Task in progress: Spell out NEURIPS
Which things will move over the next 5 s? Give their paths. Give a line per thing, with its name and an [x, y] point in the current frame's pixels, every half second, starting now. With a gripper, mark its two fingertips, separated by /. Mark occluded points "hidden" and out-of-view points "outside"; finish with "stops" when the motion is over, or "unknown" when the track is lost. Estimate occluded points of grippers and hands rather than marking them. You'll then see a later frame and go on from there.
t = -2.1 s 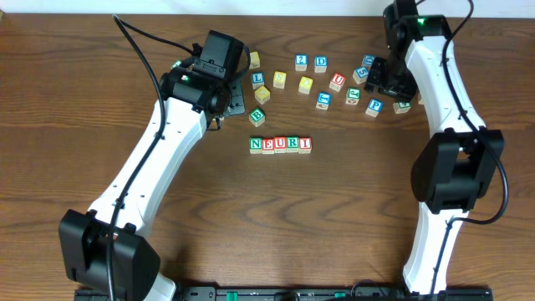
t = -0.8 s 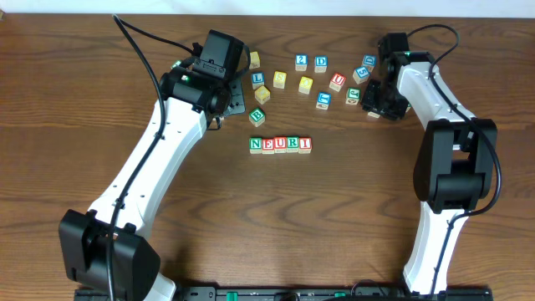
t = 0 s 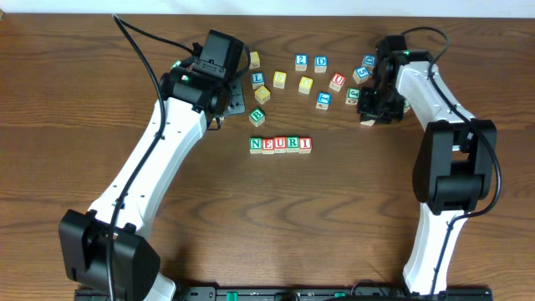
blue letter P block: [368, 117] [334, 135] [325, 142] [322, 145] stops
robot's left gripper: [210, 100]/[229, 98] [210, 99]/[230, 96] [210, 99]/[230, 96] [210, 99]/[230, 97] [209, 100]/[229, 98] [210, 99]/[230, 97] [210, 96]/[230, 95] [211, 95]/[231, 94] [210, 96]/[231, 95] [212, 90]/[232, 89] [212, 89]/[232, 88]
robot's right gripper: [365, 119]/[371, 121] [330, 137]/[337, 137] [320, 146]/[328, 146] [316, 147]/[328, 147] [320, 141]/[334, 140] [323, 88]/[345, 89] [325, 82]/[348, 84] [357, 82]/[382, 88] [366, 81]/[392, 87] stops

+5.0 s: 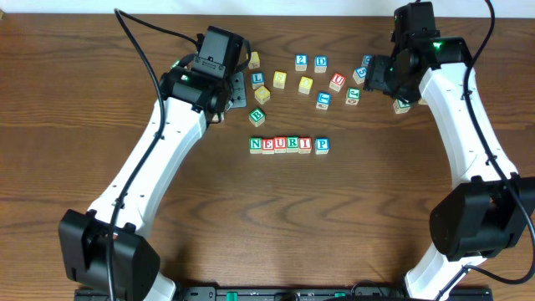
robot's left gripper: [212, 89]/[232, 88] [191, 85]/[209, 83] [202, 87]/[205, 86] [191, 87]/[219, 83] [165, 94]/[193, 87] [162, 100]/[191, 93] stops
robot's right gripper: [368, 81]/[396, 88] [368, 82]/[396, 89] [360, 83]/[388, 88] [345, 77]/[373, 83] [278, 56]/[305, 57] [269, 61]/[292, 63] [271, 75]/[289, 77] [272, 78]/[287, 79] [278, 78]/[288, 79] [286, 75]/[294, 76] [307, 55]/[319, 55]

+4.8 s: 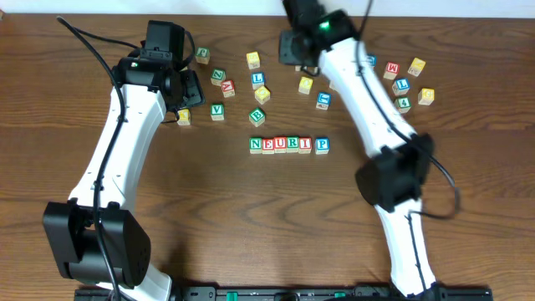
robot's right gripper: [292, 53]/[303, 54] [322, 82]/[337, 81] [321, 103]/[334, 101] [304, 106]/[312, 105] [303, 121]/[308, 120] [298, 115]/[304, 114] [296, 114]/[302, 113] [289, 121]/[297, 120] [288, 126]/[297, 125] [284, 132]/[294, 131] [305, 123]/[311, 122]

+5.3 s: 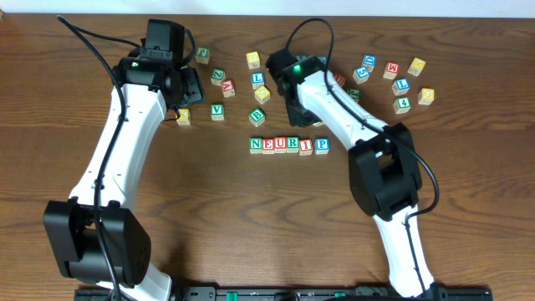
yellow letter S block: [317, 120] [311, 121] [306, 122] [302, 123] [304, 123] [305, 122] [303, 125] [301, 127] [312, 127] [322, 127] [329, 126]
robot's right gripper: [314, 118]/[321, 116] [309, 123]/[318, 119] [298, 125]/[313, 119] [288, 117]/[303, 112] [298, 118]/[298, 118] [299, 118]/[299, 118] [293, 122]/[293, 122] [287, 127]/[287, 127] [303, 128]/[303, 128] [320, 130]/[320, 130] [327, 130]/[327, 130]

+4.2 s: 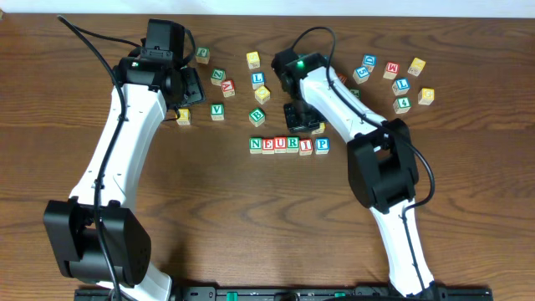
yellow letter S block: [318, 127] [324, 126] [331, 126] [335, 125] [335, 126] stops
robot's right gripper: [310, 130]/[310, 130] [325, 130]/[325, 130] [326, 120]/[332, 120] [329, 105]/[353, 115] [328, 111]/[345, 122] [326, 119]/[343, 130] [328, 122]/[341, 127] [329, 125]/[340, 126] [331, 133]/[346, 130] [330, 135]/[346, 129] [329, 122]/[346, 125]

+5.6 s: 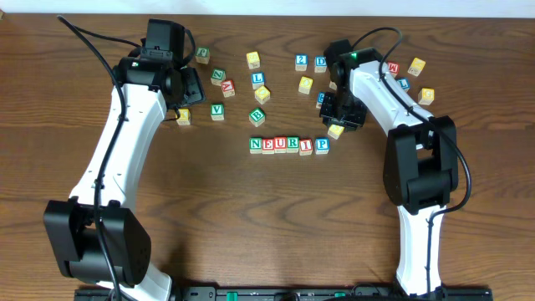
yellow letter S block: [335, 131] [339, 134] [338, 140] [334, 144] [331, 145] [330, 130] [336, 119] [339, 129] [337, 142] stops
robot's left gripper: [163, 98]/[191, 91] [163, 98]/[191, 91] [163, 98]/[191, 91] [163, 98]/[191, 91] [163, 98]/[191, 91] [163, 96]/[192, 90] [151, 85]/[183, 78] [147, 88]/[178, 80] stops
robot's right gripper: [331, 126]/[344, 129] [334, 131]/[344, 131] [335, 140]/[345, 138] [328, 142]/[337, 140] [326, 145]/[337, 144] [324, 126]/[333, 125] [332, 112]/[342, 111] [333, 126]/[343, 125] [330, 139]/[339, 139] [330, 141]/[339, 140] [316, 138]/[322, 138]

